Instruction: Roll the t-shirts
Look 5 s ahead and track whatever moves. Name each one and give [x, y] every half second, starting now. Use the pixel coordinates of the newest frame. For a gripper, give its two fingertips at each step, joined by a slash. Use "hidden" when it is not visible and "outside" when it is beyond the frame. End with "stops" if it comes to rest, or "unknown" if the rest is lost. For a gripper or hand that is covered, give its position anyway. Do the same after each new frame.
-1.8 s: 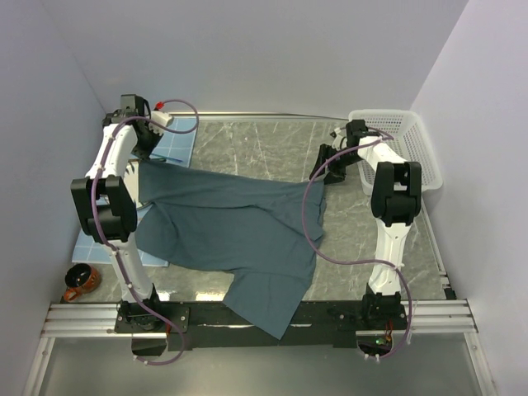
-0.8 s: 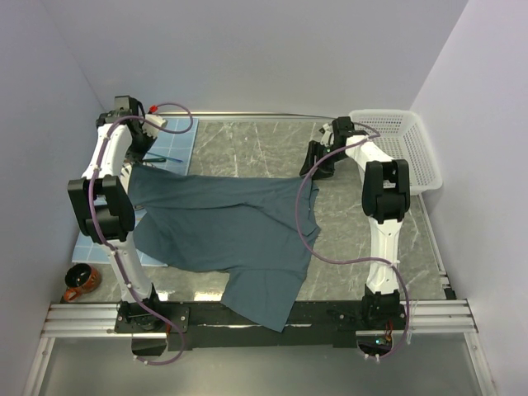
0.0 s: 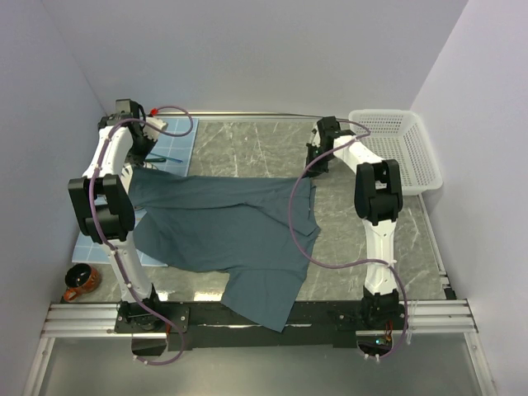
dark teal t-shirt: [230, 230] [249, 199] [261, 162] [262, 176] [268, 209] [269, 233] [269, 229] [272, 209] [273, 199] stops
robot's left gripper: [139, 166]/[139, 166] [142, 140]/[142, 140] [127, 115]/[127, 115] [92, 119]/[92, 119] [101, 108]/[101, 108] [173, 178]/[173, 178] [177, 161]/[177, 161] [184, 151]/[184, 151] [185, 145]/[185, 145] [170, 132]/[186, 135] [165, 146]/[184, 158]
robot's right gripper: [304, 178]/[304, 178] [333, 142]/[333, 142] [362, 117]/[362, 117] [421, 138]/[421, 138] [438, 139]/[438, 139] [347, 179]/[347, 179] [336, 153]/[336, 153] [341, 144]/[341, 144] [344, 138]/[344, 138] [334, 130]/[351, 126] [330, 195]/[339, 177]

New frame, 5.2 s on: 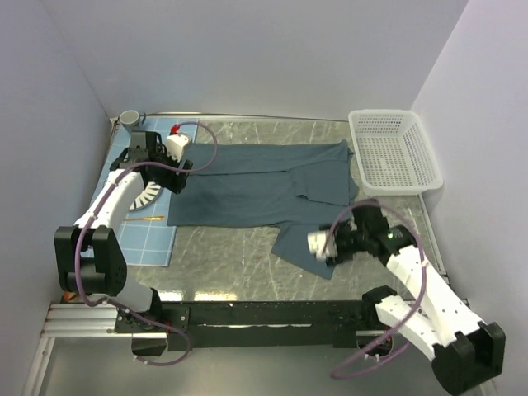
dark teal t-shirt: [272, 196] [272, 196] [272, 196] [272, 196] [272, 194] [271, 192] [271, 192] [271, 192] [271, 192] [270, 191] [268, 183]
robot's left gripper: [165, 173]/[185, 184] [155, 188]/[176, 197] [147, 187]/[168, 195] [146, 189]/[167, 196] [139, 186]/[160, 193] [157, 205]/[169, 208] [163, 215]/[173, 216] [168, 220]/[175, 221] [165, 226]/[175, 227] [173, 227]/[173, 227] [172, 203]/[172, 203]
robot's right gripper: [326, 253]/[323, 234] [328, 283]/[319, 273] [332, 281]/[324, 273] [331, 279]/[326, 275] [328, 268]/[328, 268] [324, 246]/[324, 246] [322, 242]/[322, 242] [321, 241]/[321, 241] [320, 238]/[320, 238] [322, 237]/[322, 237] [337, 197]/[337, 197]

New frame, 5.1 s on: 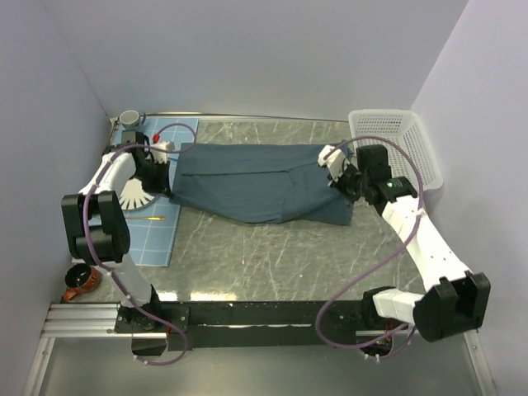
robot's left gripper: [172, 197]/[172, 197] [176, 179]/[176, 179] [180, 173]/[180, 173] [178, 173]/[178, 173] [175, 168]/[175, 168] [168, 175]/[178, 176] [170, 182]/[180, 182] [180, 185]/[180, 185] [179, 191]/[179, 191] [174, 193]/[179, 193] [177, 202]/[177, 202]
robot's right gripper: [339, 188]/[339, 188] [348, 150]/[348, 150] [342, 136]/[342, 136] [340, 138]/[340, 138] [338, 140]/[339, 140] [337, 149]/[347, 141] [339, 195]/[349, 187] [343, 201]/[353, 192] [349, 206]/[352, 203] [351, 206]/[352, 204] [356, 208]/[357, 207]

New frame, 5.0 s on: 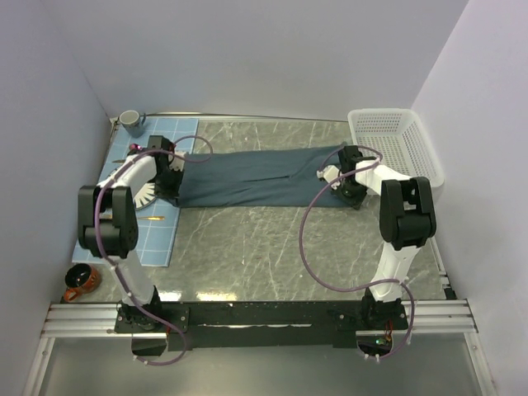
robot's left gripper: [177, 204]/[177, 204] [164, 211]/[175, 213] [195, 203]/[195, 203] [195, 209]/[196, 209] [194, 210]/[195, 210] [194, 210]/[194, 210] [194, 210]/[194, 210] [193, 210]/[194, 210] [194, 209]/[195, 209] [194, 208]/[195, 209] [188, 203]/[195, 206]
robot's right gripper: [356, 209]/[357, 207] [353, 206]/[362, 195] [310, 162]/[316, 152] [299, 170]/[305, 162] [296, 174]/[301, 167] [299, 171]/[300, 169] [296, 169]/[299, 166] [298, 170]/[299, 169] [294, 163]/[294, 163] [280, 155]/[280, 155] [285, 155]/[293, 148]

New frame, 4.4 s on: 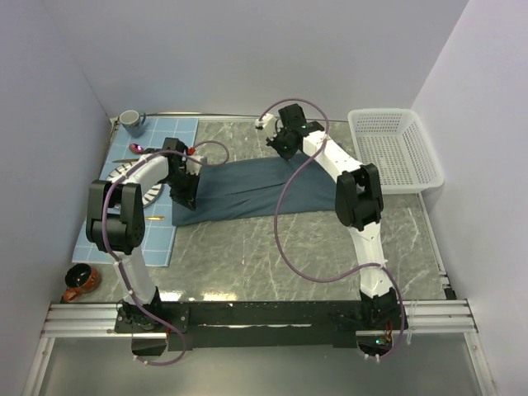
dark teal t-shirt: [269, 187] [269, 187] [269, 187] [269, 187] [270, 189] [271, 194] [272, 196] [270, 197] [269, 197] stops
robot's left gripper: [194, 208]/[195, 209] [191, 206]/[196, 207] [185, 207]/[191, 214] [185, 219]/[189, 226] [190, 229]/[190, 229] [200, 242]/[200, 242] [221, 249]/[221, 249] [237, 257]/[237, 257] [240, 252]/[242, 266] [241, 252]/[244, 261] [244, 257]/[246, 264]
robot's right gripper: [281, 156]/[281, 156] [279, 154]/[286, 146] [320, 177]/[330, 174] [319, 180]/[330, 178] [325, 176]/[327, 176] [321, 177]/[321, 177] [310, 163]/[310, 163] [293, 151]/[293, 151] [290, 146]/[294, 136] [316, 141]/[320, 139] [313, 149]/[313, 149]

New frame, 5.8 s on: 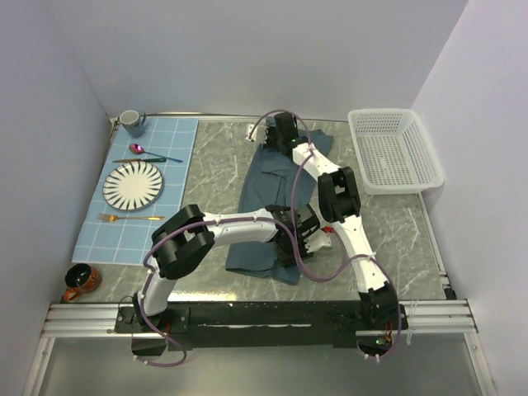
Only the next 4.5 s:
dark teal t-shirt: [277, 202] [278, 202] [277, 202] [277, 202] [277, 202] [276, 201] [269, 196] stops
robot's left gripper: [286, 260]/[288, 268] [288, 257]/[291, 269] [249, 148]/[264, 155] [248, 147]/[263, 147] [253, 145]/[266, 143] [259, 143]/[259, 143] [241, 140]/[241, 140] [217, 152]/[233, 146] [208, 219]/[222, 212] [219, 259]/[231, 254]
robot's right gripper: [273, 135]/[273, 135] [267, 131]/[271, 123] [307, 101]/[322, 95] [310, 155]/[325, 152] [311, 165]/[327, 163] [312, 162]/[327, 161] [311, 163]/[325, 163] [313, 170]/[331, 166] [312, 228]/[327, 229] [302, 264]/[315, 273]

